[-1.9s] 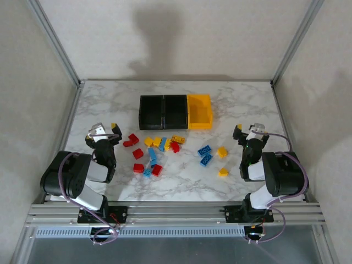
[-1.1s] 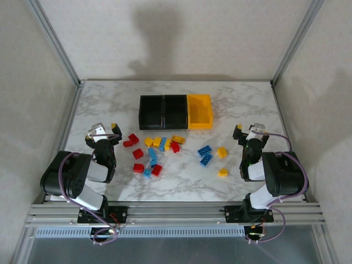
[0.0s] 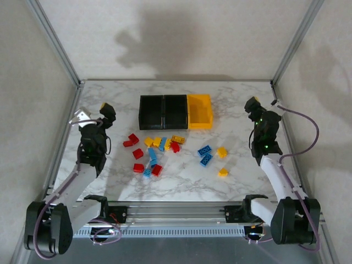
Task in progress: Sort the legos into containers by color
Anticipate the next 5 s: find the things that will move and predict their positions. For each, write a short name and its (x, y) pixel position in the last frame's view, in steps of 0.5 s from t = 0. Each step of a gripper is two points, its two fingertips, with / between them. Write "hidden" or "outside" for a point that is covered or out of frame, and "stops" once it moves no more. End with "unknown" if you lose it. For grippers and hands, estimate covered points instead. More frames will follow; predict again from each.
yellow square lego brick: (222, 152) (222, 152) (222, 152) (222, 152) (218, 147) (210, 135) (202, 122) (198, 114) stops
robot's left gripper: (89, 115)/(104, 104) (124, 127)/(132, 122) (161, 158)/(171, 158) (165, 160)/(175, 160) (164, 158)/(175, 158) (158, 144)/(168, 141) (149, 140)/(158, 136) (146, 143)/(156, 138) (142, 145)/(151, 139) (123, 147)/(134, 140) (119, 140)/(132, 135)
robot's right gripper: (255, 99)/(268, 109) (234, 121)/(244, 127) (219, 146)/(232, 151) (218, 151)/(230, 155) (220, 146)/(225, 147) (205, 116)/(210, 117) (196, 109)/(200, 110) (195, 111)/(201, 112) (194, 105)/(203, 107) (190, 126)/(199, 126) (190, 138)/(199, 137)

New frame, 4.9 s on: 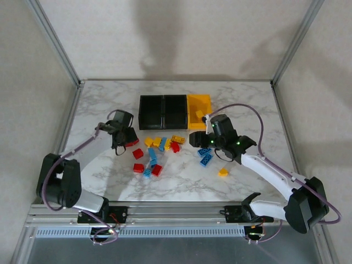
red lego brick: (128, 144) (128, 144) (128, 144) hidden hidden hidden hidden hidden (149, 119) stops
robot's left gripper: (118, 142)/(131, 137) (119, 142)/(131, 139) (119, 145)/(131, 142) (120, 147)/(129, 145) (121, 145)/(126, 144) (138, 126)/(143, 125) (148, 119)/(152, 118) (148, 115)/(155, 114) (147, 115)/(157, 113) (151, 125)/(163, 123) (151, 148)/(162, 146)
robot's right gripper: (190, 138)/(199, 137) (191, 138)/(200, 138) (191, 138)/(200, 138) (190, 138)/(199, 138) (190, 138)/(198, 137) (186, 137)/(195, 137) (187, 140)/(195, 139) (188, 139)/(197, 139) (190, 140)/(200, 139) (197, 141)/(213, 146) (201, 143)/(216, 150)

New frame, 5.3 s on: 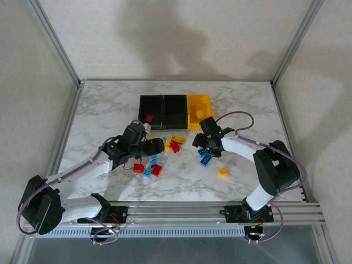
blue rectangular lego brick: (204, 151) (201, 150) (199, 146) (191, 130) (177, 115) (173, 116) stops
robot's left gripper: (151, 147)/(162, 145) (154, 149)/(164, 146) (156, 150)/(166, 147) (149, 141)/(159, 137) (138, 136)/(147, 130) (135, 138)/(145, 132) (135, 140)/(144, 134) (134, 144)/(144, 138) (127, 154)/(138, 149) (130, 157)/(142, 150) (135, 152)/(140, 149)
robot's right gripper: (197, 144)/(212, 151) (196, 142)/(206, 147) (199, 145)/(204, 146) (191, 122)/(196, 124) (173, 106)/(178, 107) (172, 112)/(177, 112) (170, 110)/(179, 111) (173, 115)/(182, 115) (175, 146)/(186, 143) (172, 156)/(182, 152) (174, 159)/(183, 155)

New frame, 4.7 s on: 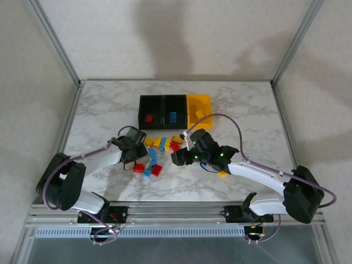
red lego brick: (138, 153) hidden hidden hidden hidden (156, 116) stops
robot's left gripper: (132, 156)/(142, 151) (135, 146)/(141, 143) (145, 121)/(151, 119) (150, 112)/(155, 110) (149, 113)/(155, 112) (147, 114)/(156, 111) (146, 108)/(157, 104) (148, 130)/(160, 128) (149, 144)/(160, 142) (152, 148)/(162, 146) (153, 149)/(163, 147)
robot's right gripper: (172, 157)/(181, 153) (174, 158)/(183, 155) (173, 150)/(183, 148) (176, 147)/(186, 145) (179, 148)/(189, 146) (179, 148)/(190, 147) (182, 149)/(194, 147) (193, 145)/(207, 148) (200, 148)/(213, 153) (200, 156)/(210, 160) (199, 150)/(204, 152)

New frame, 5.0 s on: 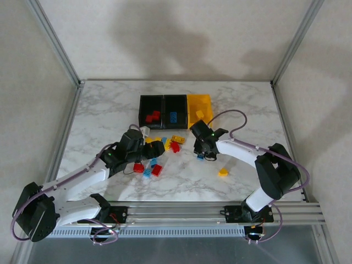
blue rectangular lego brick: (201, 155) (183, 125) (179, 113) stops
robot's left gripper: (153, 149)/(163, 146) (147, 145)/(157, 141) (144, 145)/(154, 140) (143, 146)/(153, 141) (143, 146)/(154, 142) (143, 146)/(153, 141) (143, 145)/(153, 141) (142, 145)/(153, 141) (140, 149)/(150, 144) (132, 163)/(144, 159) (132, 169)/(144, 166)
robot's right gripper: (199, 150)/(205, 152) (181, 122)/(187, 123) (177, 108)/(182, 108) (177, 109)/(183, 109) (177, 109)/(182, 109) (174, 111)/(180, 111) (171, 111)/(180, 111) (168, 111)/(177, 111) (182, 140)/(191, 140) (179, 148)/(189, 147) (180, 152)/(189, 150)

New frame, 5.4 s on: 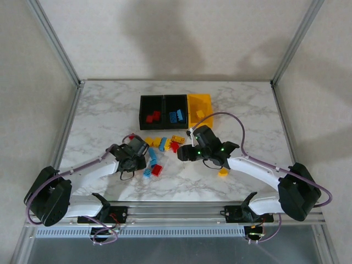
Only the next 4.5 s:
yellow rounded lego brick: (223, 173) (223, 173) (223, 173) (223, 173) (223, 173) (223, 173) (223, 173) (223, 173) (222, 172) (214, 154)
robot's left gripper: (135, 165)/(141, 163) (139, 141)/(146, 140) (143, 112)/(150, 111) (147, 107)/(153, 106) (146, 110)/(154, 109) (146, 109)/(156, 107) (158, 116)/(170, 114) (172, 147)/(182, 148) (176, 151)/(187, 152) (171, 145)/(182, 145)
robot's right gripper: (178, 154)/(187, 152) (177, 154)/(185, 152) (180, 156)/(188, 155) (181, 154)/(189, 154) (182, 154)/(190, 153) (185, 153)/(194, 152) (204, 148)/(216, 152) (218, 160)/(231, 169) (220, 170)/(227, 175) (215, 152)/(220, 155)

